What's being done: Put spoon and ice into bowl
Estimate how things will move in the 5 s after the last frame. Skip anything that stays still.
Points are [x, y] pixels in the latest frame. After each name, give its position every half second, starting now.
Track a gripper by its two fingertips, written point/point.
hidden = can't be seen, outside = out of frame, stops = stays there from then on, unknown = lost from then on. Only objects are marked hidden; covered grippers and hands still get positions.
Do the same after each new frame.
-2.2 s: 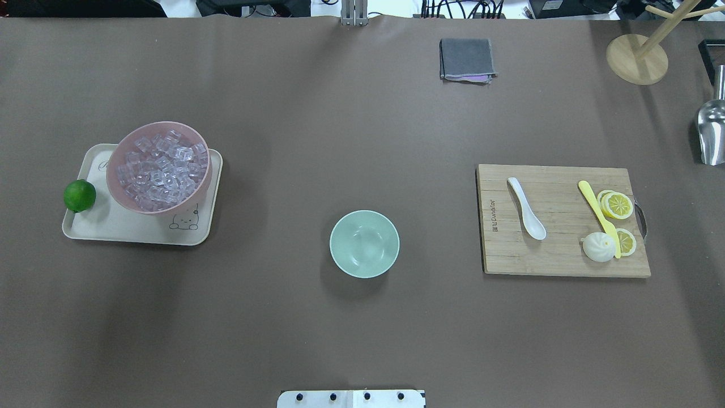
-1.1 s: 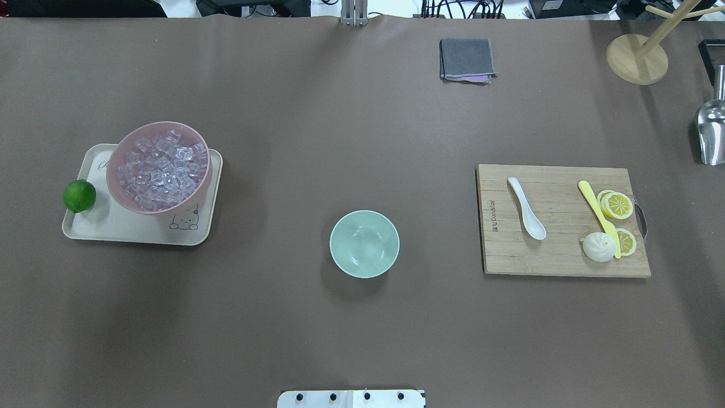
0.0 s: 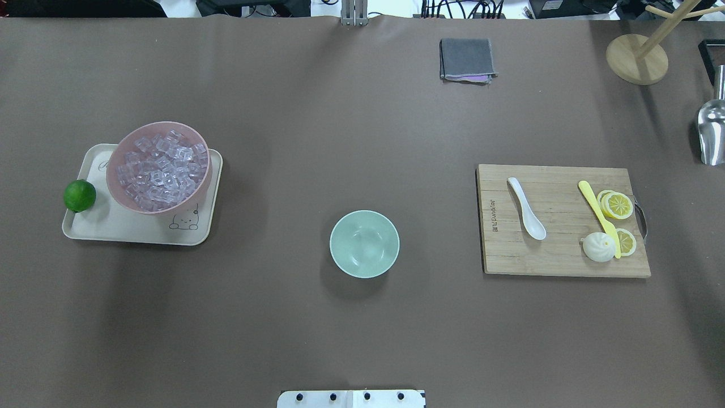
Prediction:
robot's left gripper: outside outside [60, 109]/[91, 127] [132, 137]/[164, 158] [149, 157]/[176, 176] [150, 163]/[175, 180] [150, 167]/[173, 183] [152, 169]/[175, 186] [155, 170]/[178, 187] [156, 174]/[177, 189] [162, 178]/[176, 188]
robot's right gripper: outside [723, 138]/outside [677, 134]/[721, 126] [665, 136]/[709, 128] stops

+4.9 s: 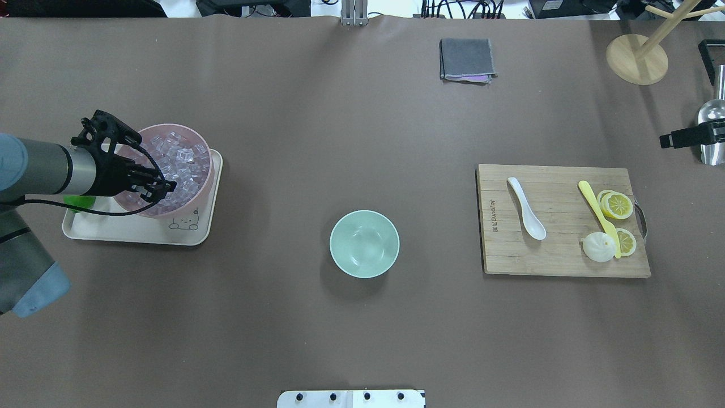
clear ice cube: [177, 186] [179, 184] [182, 182] [201, 167] [271, 176] [338, 217] [362, 239] stops
robot's left gripper: [160, 176]/[175, 188] [167, 181]/[175, 188] [170, 178]/[178, 184] [192, 163]/[200, 167] [261, 171]/[270, 173] [336, 221]/[347, 223] [351, 229]/[363, 232] [323, 203]/[362, 211] [183, 127]/[221, 135] outside/[5, 109] outside
robot's right gripper: [664, 142]/[708, 133] [664, 141]/[707, 132] [664, 141]/[707, 132] [663, 142]/[706, 133] [658, 143]/[702, 138] [655, 142]/[699, 137] [649, 143]/[693, 137] [638, 138]/[681, 131] [591, 145]/[634, 138] [545, 160]/[588, 153] [512, 184]/[550, 175]

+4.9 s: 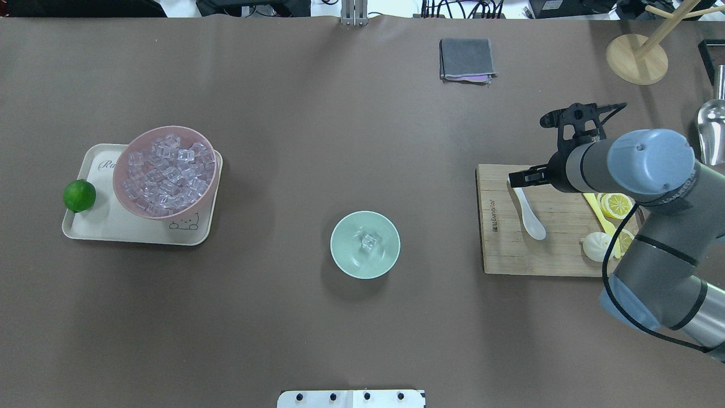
white ceramic spoon: [528, 211] [528, 211] [528, 211] [525, 210] [494, 209] [450, 209] [408, 215] hidden hidden hidden [369, 240]
robot's right gripper: [516, 179]/[556, 170] [507, 195]/[539, 187] [511, 202]/[537, 195] [512, 199]/[525, 196] [505, 194]/[512, 192] [461, 185]/[469, 185] [402, 200]/[409, 203] [379, 220]/[386, 223] [377, 213]/[387, 218] [369, 189]/[410, 205] [409, 157]/[455, 167]

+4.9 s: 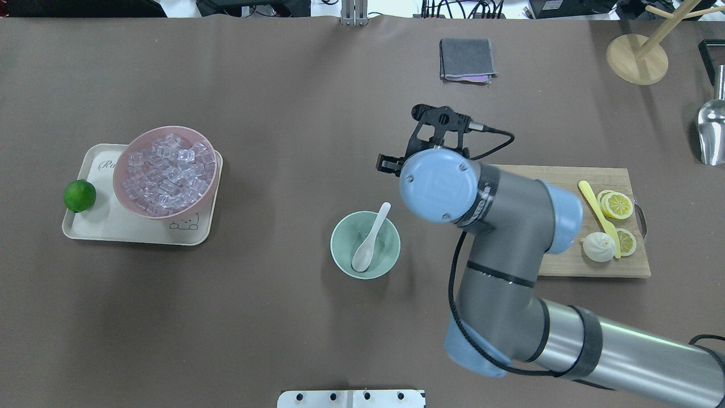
robot's right gripper: [395, 166]/[440, 178] [467, 134]/[516, 134] [620, 116]/[667, 101] outside outside outside outside outside outside stops

